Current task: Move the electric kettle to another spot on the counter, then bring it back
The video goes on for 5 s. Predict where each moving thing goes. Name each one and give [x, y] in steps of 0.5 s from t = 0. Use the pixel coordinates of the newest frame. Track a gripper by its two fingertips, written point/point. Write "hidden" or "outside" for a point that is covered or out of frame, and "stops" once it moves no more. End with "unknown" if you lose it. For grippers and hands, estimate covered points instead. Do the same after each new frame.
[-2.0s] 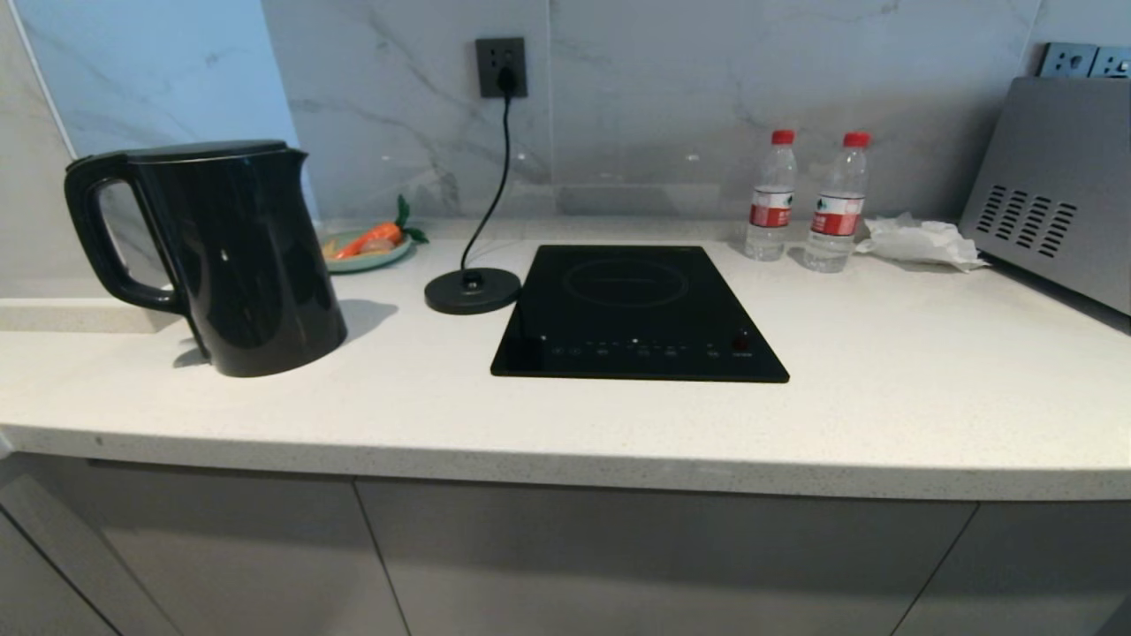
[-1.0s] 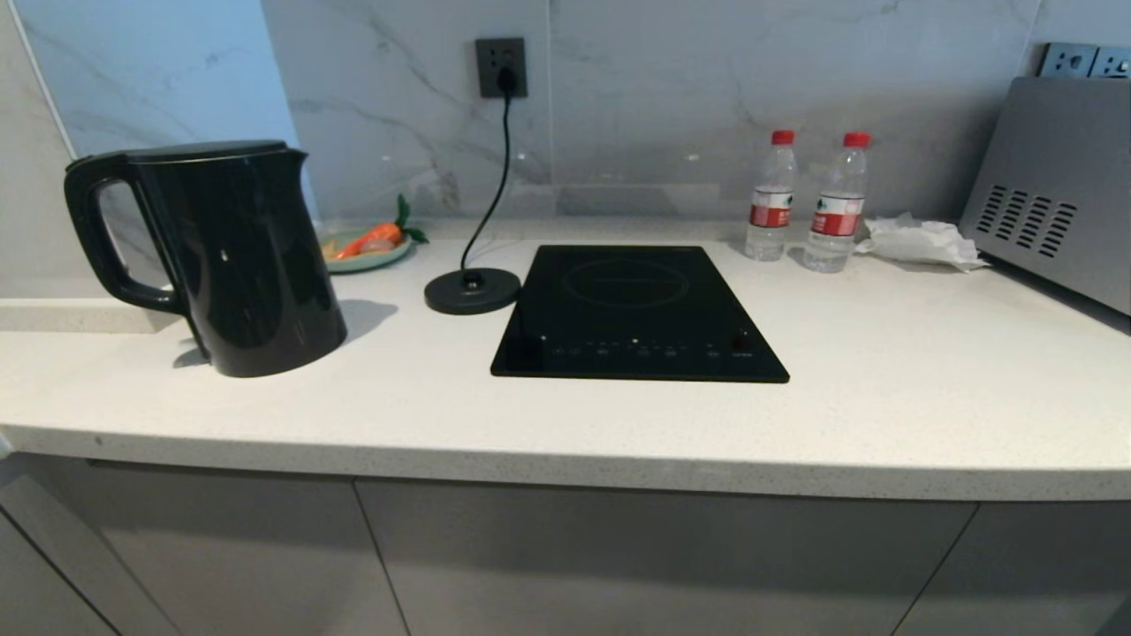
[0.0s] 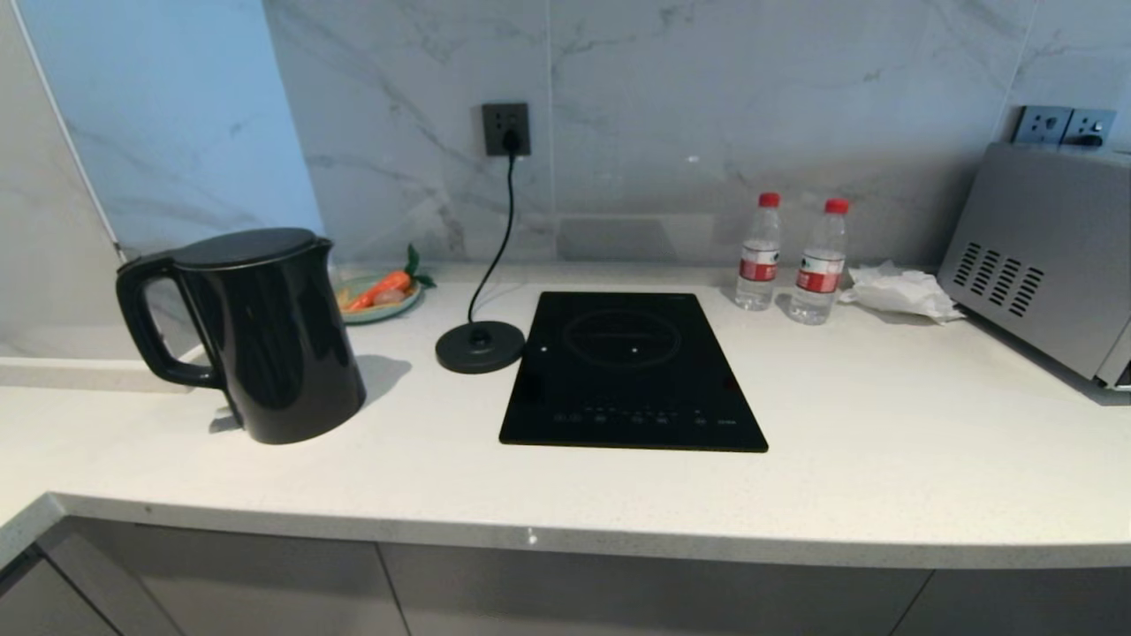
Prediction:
black electric kettle: [260, 332] [280, 382] [293, 417] [296, 422] [297, 426] [295, 430] [286, 443] [273, 460] [260, 478] stops
robot's left gripper: outside outside outside outside outside outside outside outside outside outside [40, 498]/[45, 497]

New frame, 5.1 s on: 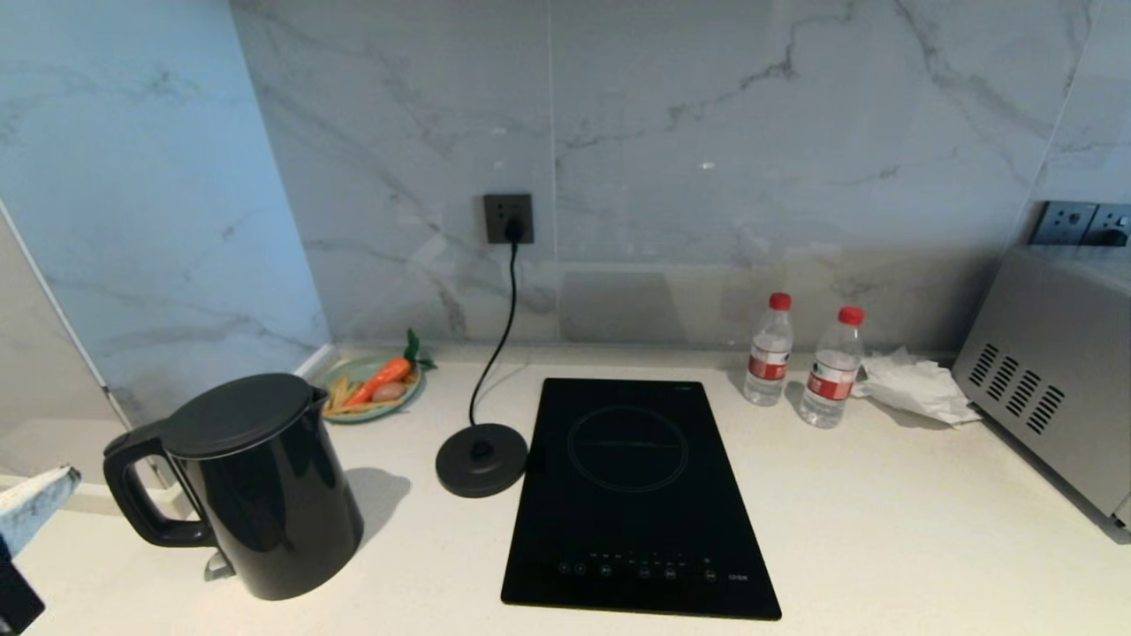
robot's left gripper: [76, 470]/[80, 470] [111, 487]/[115, 486] [113, 529]/[118, 528] [126, 499]/[183, 479] [99, 525]/[196, 488] [74, 523]/[186, 477] [57, 506]/[172, 458] [47, 477]/[155, 437] [67, 458]/[168, 433] [50, 482]/[149, 456] [107, 445]/[196, 426]

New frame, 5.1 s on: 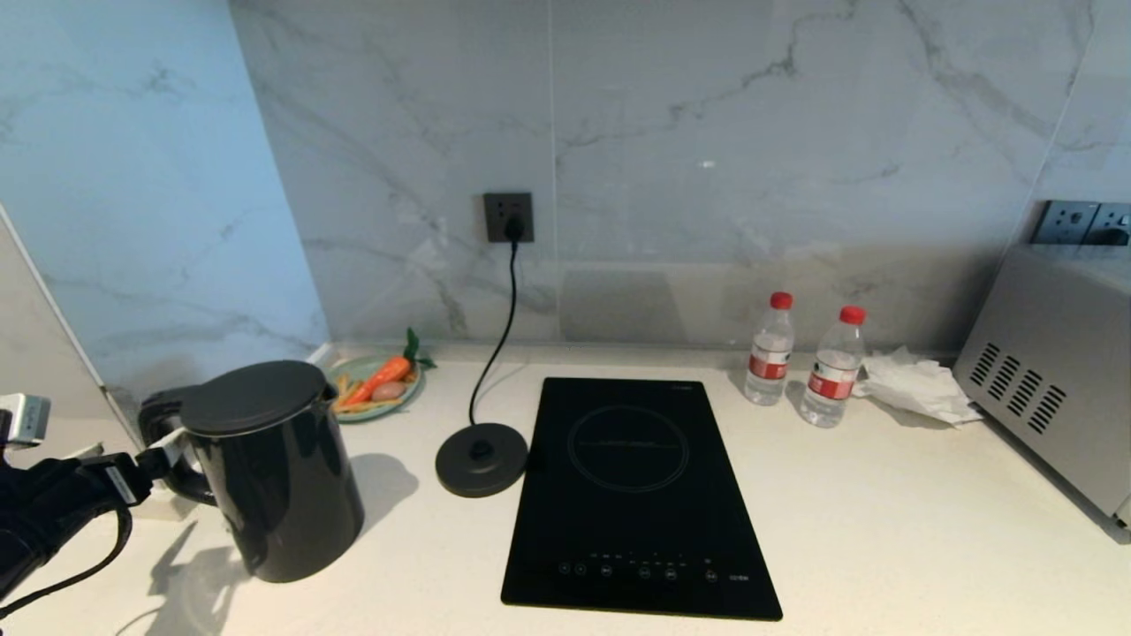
black electric kettle: [267, 466] [274, 463] [274, 463] [278, 461] [283, 459] [287, 458] [293, 456] [298, 454] stops
robot's left gripper: [112, 444]/[200, 425] [116, 453]/[204, 433] [120, 452]/[206, 432] [146, 432]/[228, 416] [144, 422]/[228, 405] [151, 414]/[232, 396] [168, 403]/[248, 387] [175, 404]/[255, 386] [172, 405]/[252, 387] [166, 406]/[248, 387] [187, 401]/[228, 391]

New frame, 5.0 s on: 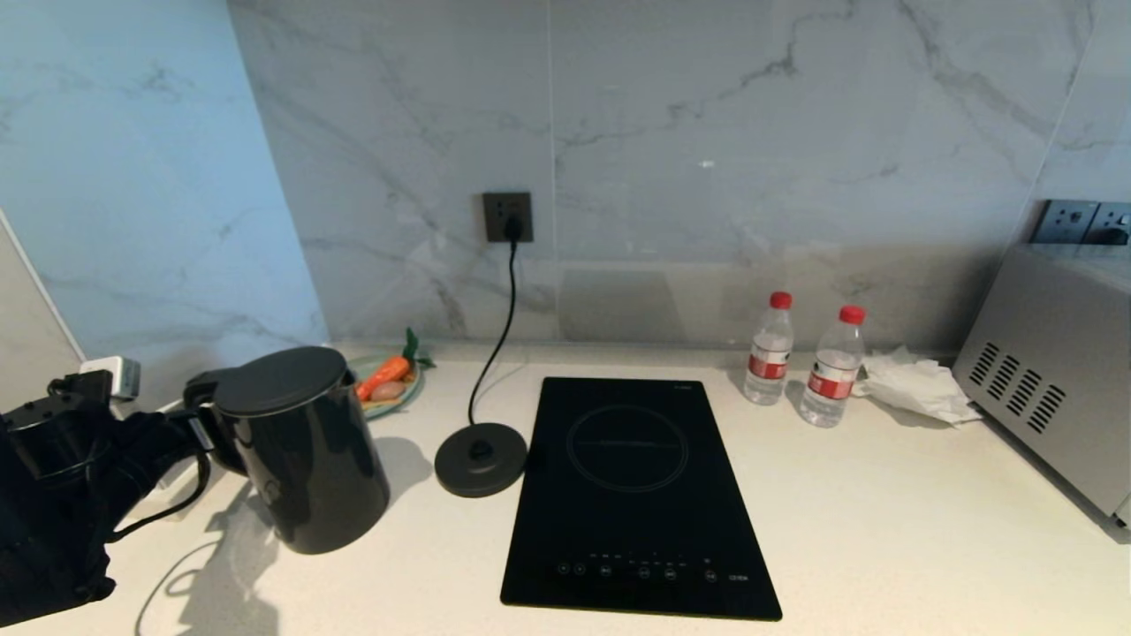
black electric kettle: [297, 445] [292, 438] [280, 444] [272, 450] [272, 452] [280, 451] [291, 448] [297, 447] [298, 446] stops
robot's left gripper: [187, 401]/[228, 391] [198, 399]/[215, 395] [186, 400]/[204, 395] [161, 439]/[182, 433] [160, 451]/[181, 444] [170, 437]/[190, 431] [188, 435]/[208, 428] [185, 437]/[216, 426] [161, 444]/[231, 419] [168, 434]/[247, 407] [164, 433]/[248, 403]

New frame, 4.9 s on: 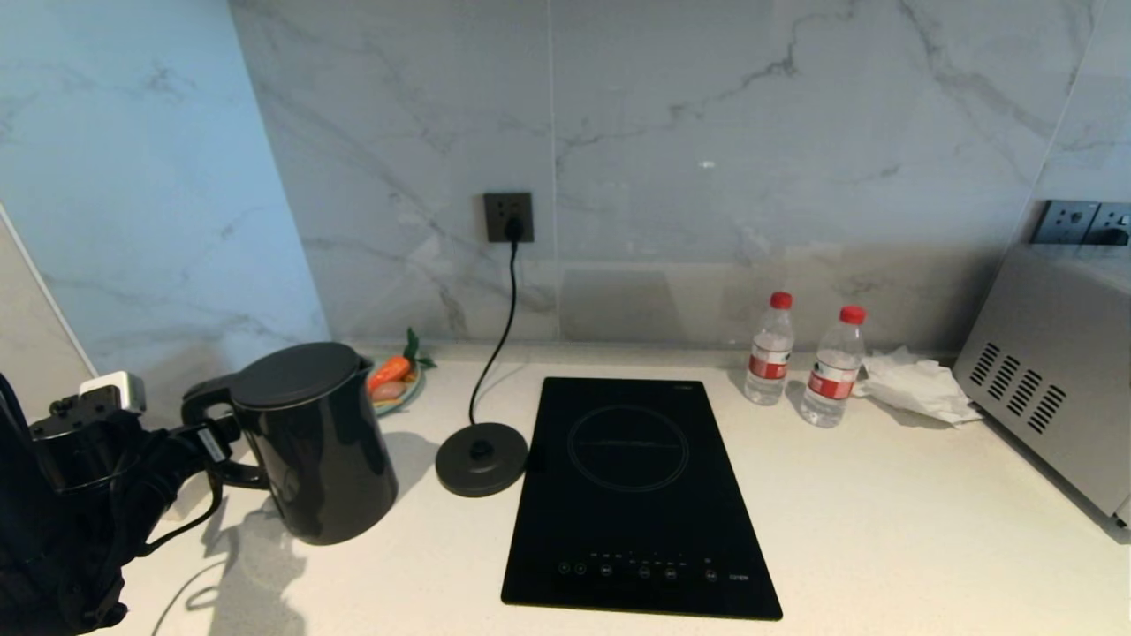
black electric kettle: [306, 442] [306, 442] [306, 442] [305, 442] [299, 442] [285, 441] [290, 432] [316, 407] [368, 381] [415, 376] [459, 383]
robot's left gripper: [164, 432]/[248, 404] [154, 435]/[240, 405] [153, 431]/[239, 401] [155, 426]/[241, 397] [176, 419]/[223, 403] [187, 414]/[208, 407] [186, 393]/[208, 386] [213, 366]/[235, 359] [267, 336]/[288, 330] [319, 329]/[340, 324] [361, 329]/[381, 324]

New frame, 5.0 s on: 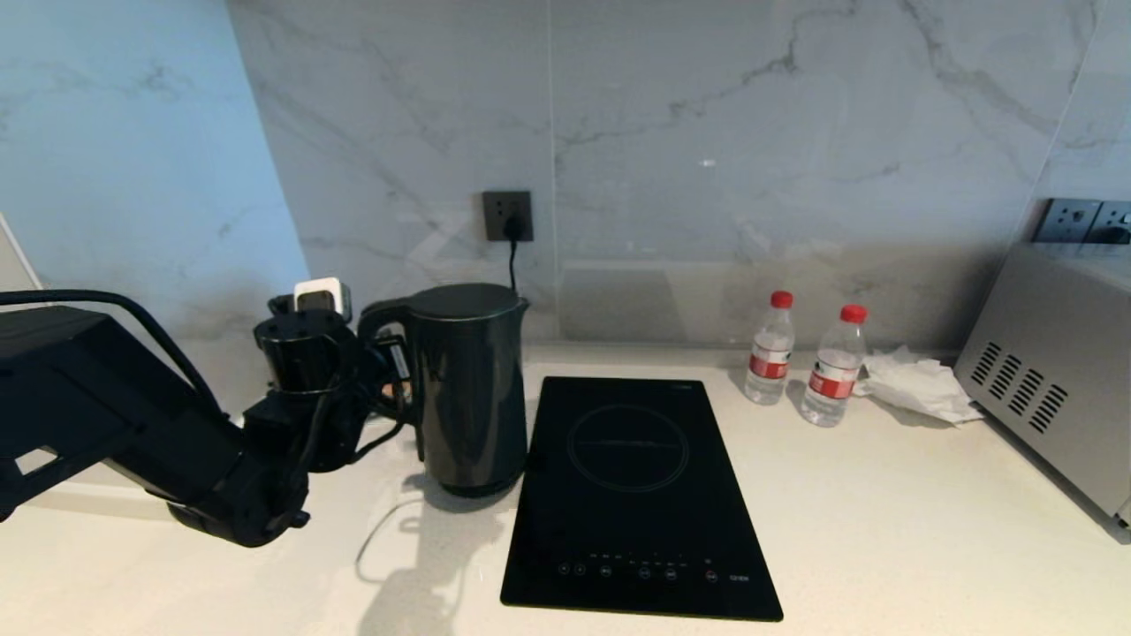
black electric kettle: [459, 383] [476, 380] [484, 383] [483, 379] [474, 382] [464, 386] [467, 392] [476, 393] [476, 390] [470, 387] [464, 390]
robot's left gripper: [361, 329]/[381, 324] [384, 334]/[404, 329] [391, 336]/[410, 331] [398, 333]/[416, 328] [384, 336]/[402, 331] [370, 351]/[388, 345] [376, 355]/[395, 350] [383, 362]/[404, 358] [390, 357]/[410, 351] [375, 356]/[393, 351] [366, 351]/[385, 346]

